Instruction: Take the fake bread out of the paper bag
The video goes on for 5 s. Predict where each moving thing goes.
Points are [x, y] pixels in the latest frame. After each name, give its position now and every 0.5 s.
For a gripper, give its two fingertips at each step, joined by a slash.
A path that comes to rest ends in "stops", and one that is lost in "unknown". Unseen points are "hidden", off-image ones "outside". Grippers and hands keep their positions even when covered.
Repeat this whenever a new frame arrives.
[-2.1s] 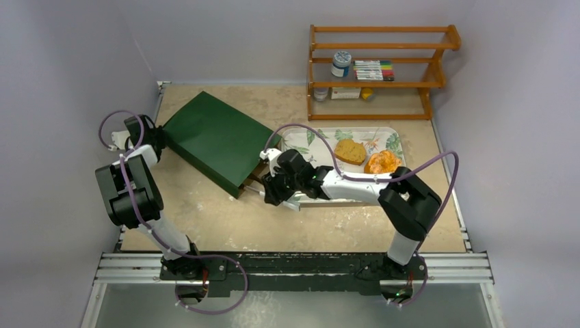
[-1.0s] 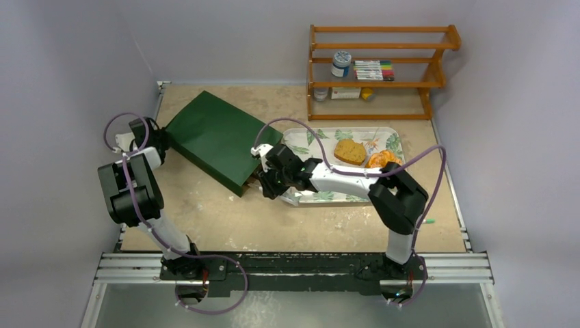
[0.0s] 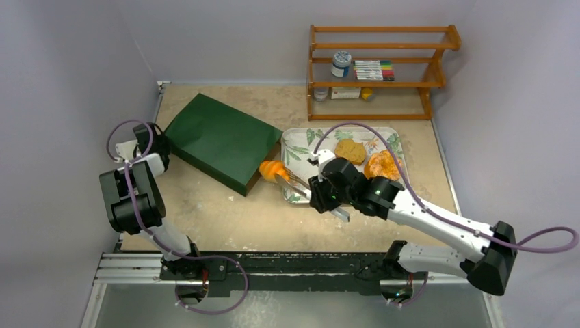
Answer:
fake croissant: [273, 170] [302, 160] [330, 138] [330, 131] [316, 145] stops
metal tongs: [310, 196] [330, 194] [345, 177] [341, 169] [330, 178] [329, 184] [327, 189] [323, 191] [307, 193] [288, 185] [272, 177]
robot's right gripper: [311, 202]/[318, 198] [327, 197]/[336, 195] [347, 178]/[356, 179] [334, 168]/[343, 169] [325, 184]/[333, 185] [324, 190]/[335, 192] [329, 190]/[340, 193] [332, 193]/[343, 195] [301, 199]/[311, 198] [279, 200]/[288, 197] [268, 179]/[276, 176]

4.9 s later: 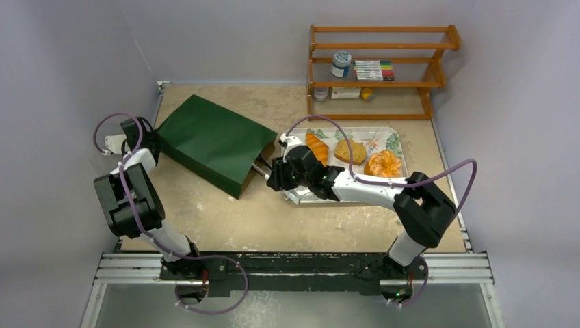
green paper bag: [217, 145] [218, 143] [218, 141] [218, 138] [218, 134] [218, 129] [217, 129] [217, 133] stops
metal tongs: [273, 178] [271, 173] [268, 167] [264, 163] [260, 158] [256, 152] [259, 154] [269, 165] [275, 174] [277, 179] [274, 174]
robot's right gripper: [268, 182]/[277, 180] [263, 177]/[270, 176] [260, 170]/[267, 170] [257, 162]/[264, 164] [255, 155]/[261, 158] [251, 150]/[256, 153] [255, 152]/[257, 153] [267, 173]/[270, 173] [279, 184]/[282, 185] [272, 185]/[277, 186] [268, 176]/[273, 178]

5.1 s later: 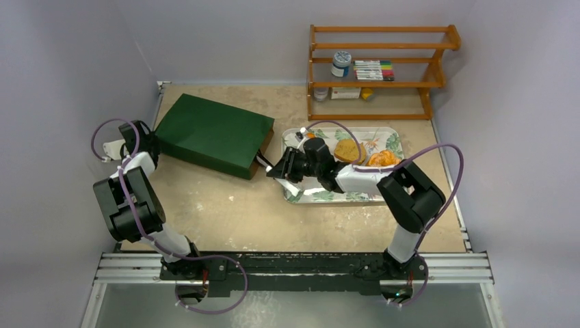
metal tongs: [274, 172] [275, 170] [276, 166] [268, 152] [268, 152] [272, 158] [276, 164] [271, 160] [269, 157] [267, 155] [261, 147]
robot's right gripper: [268, 175]/[273, 177] [270, 173]/[276, 176] [270, 166]/[276, 170] [264, 154]/[270, 159] [265, 154]/[267, 156] [280, 170]/[282, 170] [271, 166]/[277, 167] [264, 157]/[269, 159] [264, 159]/[268, 161] [262, 156]/[267, 158] [259, 149]/[264, 153]

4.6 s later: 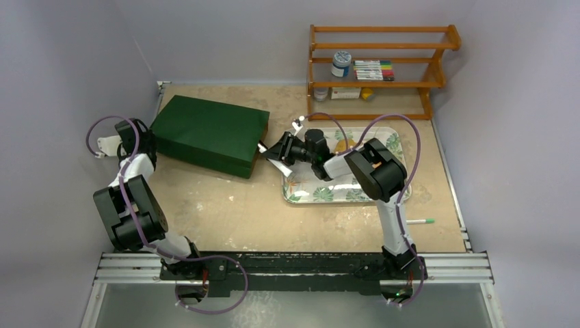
green paper bag: [210, 136] [208, 133] [206, 130] [203, 132] [201, 134] [198, 139] [208, 144] [226, 151] [235, 156] stops
metal tongs: [266, 154] [260, 146] [254, 138] [264, 146] [274, 153] [275, 162] [263, 179] [258, 197] [270, 205] [282, 209] [287, 210]
robot's left gripper: [151, 137]/[151, 137] [150, 135]/[150, 135] [149, 138]/[149, 138] [148, 145]/[148, 145] [145, 148]/[145, 148] [142, 155]/[142, 155] [147, 157]/[147, 156] [182, 131]/[182, 130] stops
robot's right gripper: [262, 154]/[266, 157] [258, 147]/[262, 151] [251, 139]/[255, 143] [253, 145]/[256, 147] [272, 156]/[275, 158] [280, 168]/[283, 169] [256, 181]/[259, 181] [246, 199]/[250, 198] [268, 211]/[272, 210] [279, 212]/[285, 213] [280, 211]/[286, 212]

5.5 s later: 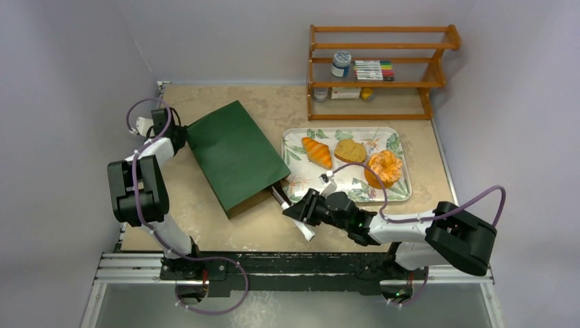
green paper bag: [237, 159] [237, 159] [237, 158] [239, 156] [238, 154] [235, 151] [232, 149] stops
metal tongs: [291, 211] [294, 212] [293, 208] [294, 199] [295, 195] [296, 195] [296, 195] [294, 191] [292, 186] [289, 182] [282, 174]
robot's left gripper: [184, 136]/[184, 135] [184, 135]/[184, 134] [185, 135]/[185, 135] [185, 135]/[185, 135] [185, 135]/[185, 135] [183, 133]/[183, 133] [172, 136]/[172, 136] stops
robot's right gripper: [284, 212]/[289, 215] [286, 211]/[290, 214] [287, 207]/[289, 211] [289, 198]/[291, 203] [283, 188]/[285, 192] [282, 187]/[284, 191] [291, 199]/[295, 201] [286, 200]/[289, 201] [281, 191]/[286, 194] [283, 183]/[288, 187] [277, 177]/[281, 182]

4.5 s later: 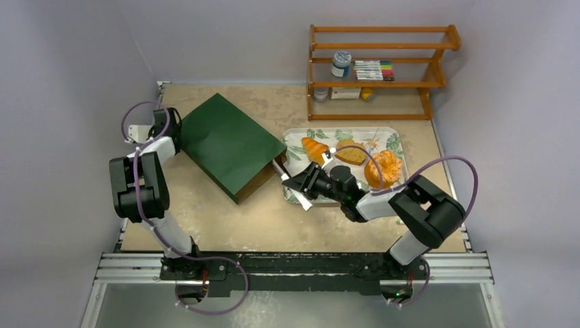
green paper bag: [231, 148] [232, 145] [233, 143] [232, 142] [229, 141] [234, 145] [242, 149] [239, 145] [223, 131] [218, 125] [216, 122]
metal tongs: [289, 181] [282, 173] [275, 167] [275, 169] [285, 187] [297, 195] [308, 200] [303, 196] [284, 176] [280, 167] [280, 166]
robot's left gripper: [172, 136]/[172, 136] [174, 136]/[174, 136] [174, 137]/[174, 137] [173, 137]/[173, 137] [171, 130]/[171, 130] [176, 124]/[176, 124] [173, 117]/[173, 117] [189, 110]/[189, 110] [239, 106]/[239, 106] [236, 143]/[240, 141] [234, 158]/[239, 156]
robot's right gripper: [283, 183]/[287, 187] [276, 176]/[280, 181] [269, 170]/[272, 174] [270, 173]/[271, 175] [280, 188]/[282, 190] [290, 199]/[292, 200] [304, 206]/[306, 207] [301, 207]/[304, 209] [276, 180]/[279, 181] [276, 172]/[279, 173] [273, 167]/[276, 168]

